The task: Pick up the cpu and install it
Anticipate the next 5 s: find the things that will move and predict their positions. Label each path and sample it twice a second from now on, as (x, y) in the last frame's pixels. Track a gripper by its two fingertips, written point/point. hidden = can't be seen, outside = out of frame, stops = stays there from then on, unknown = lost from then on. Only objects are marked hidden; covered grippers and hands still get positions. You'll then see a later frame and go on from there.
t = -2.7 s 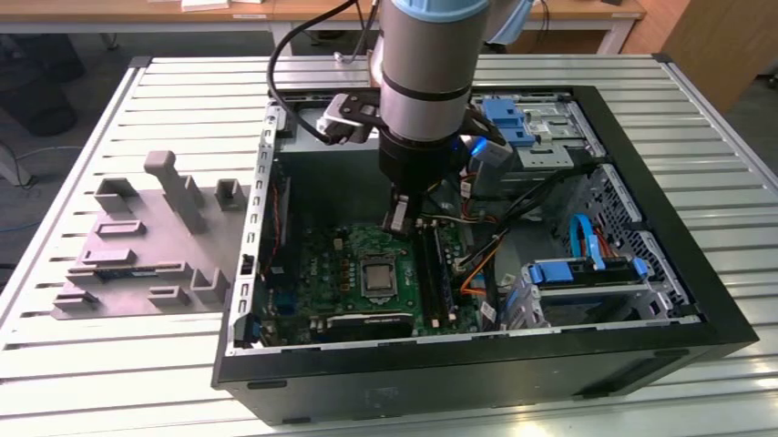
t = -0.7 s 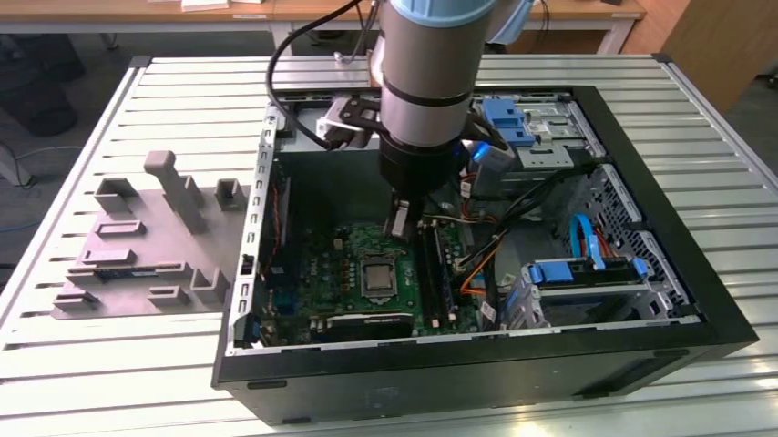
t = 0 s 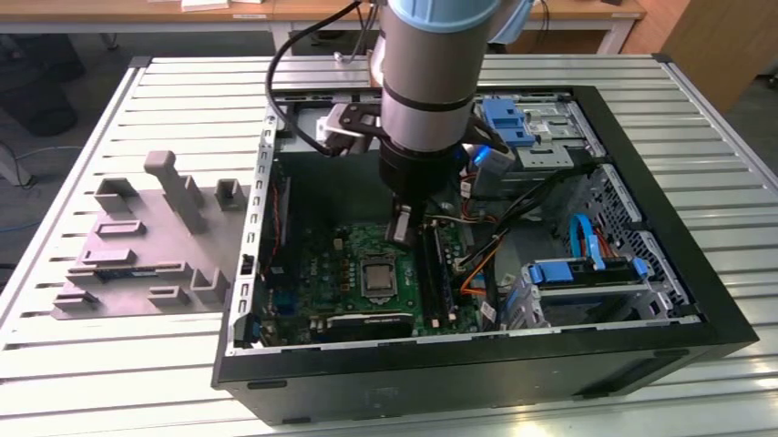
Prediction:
gripper: (407, 248)/(407, 248) (407, 253)/(407, 253) (408, 255)/(408, 256) (407, 260)/(407, 261) (407, 263)/(407, 263) (407, 267)/(407, 268) (407, 270)/(407, 270) (407, 272)/(407, 272) (406, 276)/(406, 276) (406, 281)/(406, 281) (406, 284)/(406, 284)

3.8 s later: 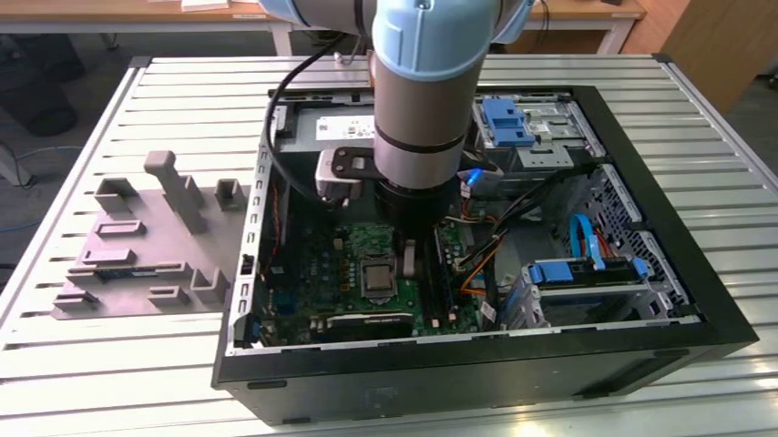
gripper: (406, 274)/(406, 275) (406, 279)/(406, 279) (406, 283)/(406, 283) (406, 285)/(406, 285) (406, 287)/(406, 287) stops

